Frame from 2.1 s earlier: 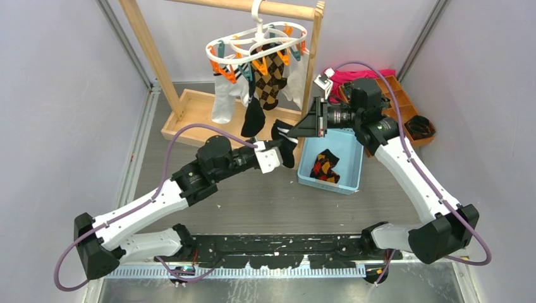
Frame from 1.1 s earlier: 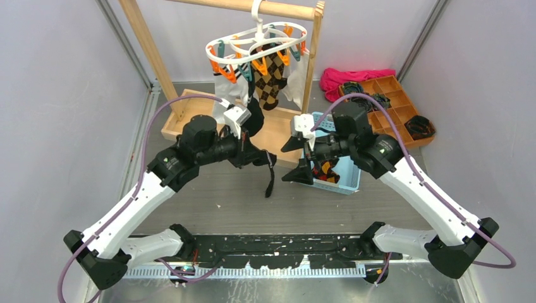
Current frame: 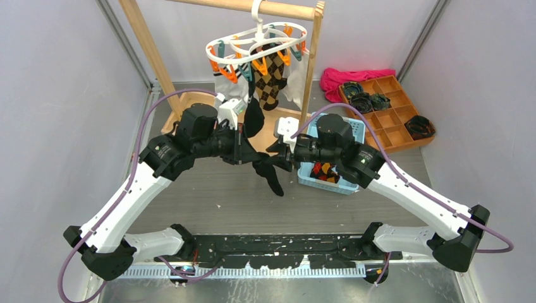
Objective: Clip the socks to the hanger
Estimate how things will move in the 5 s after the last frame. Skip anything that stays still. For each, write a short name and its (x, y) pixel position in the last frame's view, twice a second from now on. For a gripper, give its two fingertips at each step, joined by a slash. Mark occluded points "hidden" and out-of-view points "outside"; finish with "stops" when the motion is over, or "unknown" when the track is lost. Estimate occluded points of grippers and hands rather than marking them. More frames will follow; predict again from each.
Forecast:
black sock with white stripes: (268, 173) (270, 182) (271, 179) (269, 183) (267, 184) (270, 180) (267, 169) (262, 179) (237, 166) (229, 160) (227, 156)
robot's left gripper: (259, 156)/(260, 156) (256, 156)/(258, 157) (236, 158)/(248, 178) (253, 153)/(260, 167) (256, 158)/(259, 164) (256, 160)/(257, 161) (256, 160)/(257, 161) (253, 157)/(254, 158) (228, 148)/(229, 149) (220, 142)/(221, 143) (217, 138)/(218, 138)
robot's right gripper: (264, 160)/(266, 150) (265, 160)/(265, 159) (269, 160)/(269, 159) (268, 163)/(268, 162) (267, 160)/(267, 159) (267, 155)/(267, 153) (266, 145)/(268, 139) (264, 148)/(268, 135) (265, 159)/(268, 131) (246, 146)/(250, 118) (215, 129)/(232, 101)

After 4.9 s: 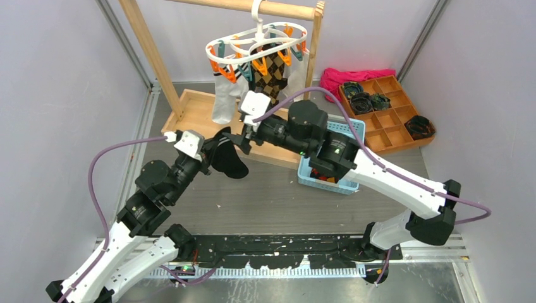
black sock with white stripes: (228, 156) (223, 158) (221, 156) (220, 158) (221, 158) (221, 158) (224, 155) (237, 142) (235, 132) (239, 129) (241, 129)
robot's left gripper: (218, 138)/(219, 139) (214, 141)/(215, 141) (207, 141)/(209, 141) (206, 142)/(208, 142) (208, 142)/(209, 142) (208, 142)/(210, 142) (211, 141)/(212, 142) (227, 120)/(228, 121) (219, 105)/(220, 106) (224, 100)/(224, 101) (227, 101)/(228, 101)
robot's right gripper: (223, 133)/(237, 104) (211, 105)/(233, 86) (209, 80)/(233, 68) (211, 87)/(234, 77) (214, 76)/(236, 67) (215, 69)/(231, 63) (217, 67)/(227, 64) (217, 67)/(226, 64) (220, 72)/(229, 68) stops

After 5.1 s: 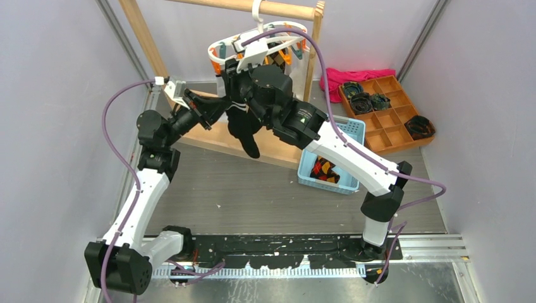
robot's left gripper: (229, 99)/(230, 100) (230, 90)/(231, 91) (233, 91)/(233, 91) stops

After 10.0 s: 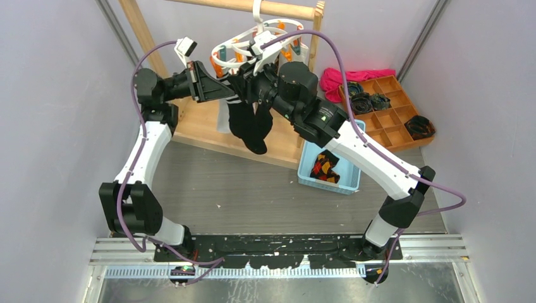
black sock with white stripes: (245, 121) (246, 123) (232, 125) (233, 125) (236, 125) stops
robot's left gripper: (235, 91)/(235, 91) (235, 92)/(235, 92) (222, 102)/(223, 102) (218, 114)/(219, 115) (226, 107)/(228, 107) (226, 100)/(227, 101) (230, 102)/(231, 102) stops

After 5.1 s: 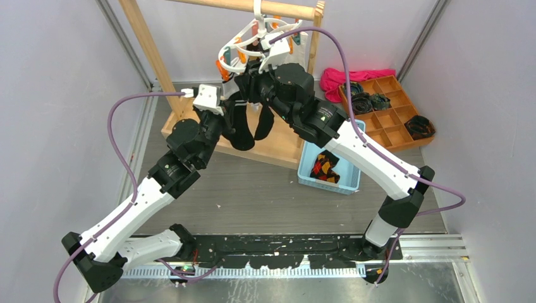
black sock with white stripes: (240, 124) (240, 124) (240, 124) (240, 124) (246, 126) (253, 129) (246, 124) (250, 127) (249, 127) (250, 126) (254, 129)
robot's left gripper: (232, 100)/(233, 100) (233, 99)/(234, 99) (234, 98)/(235, 98) (235, 97)/(236, 97) (227, 104)/(228, 105) (241, 103)/(241, 104) (243, 96)/(243, 97) stops

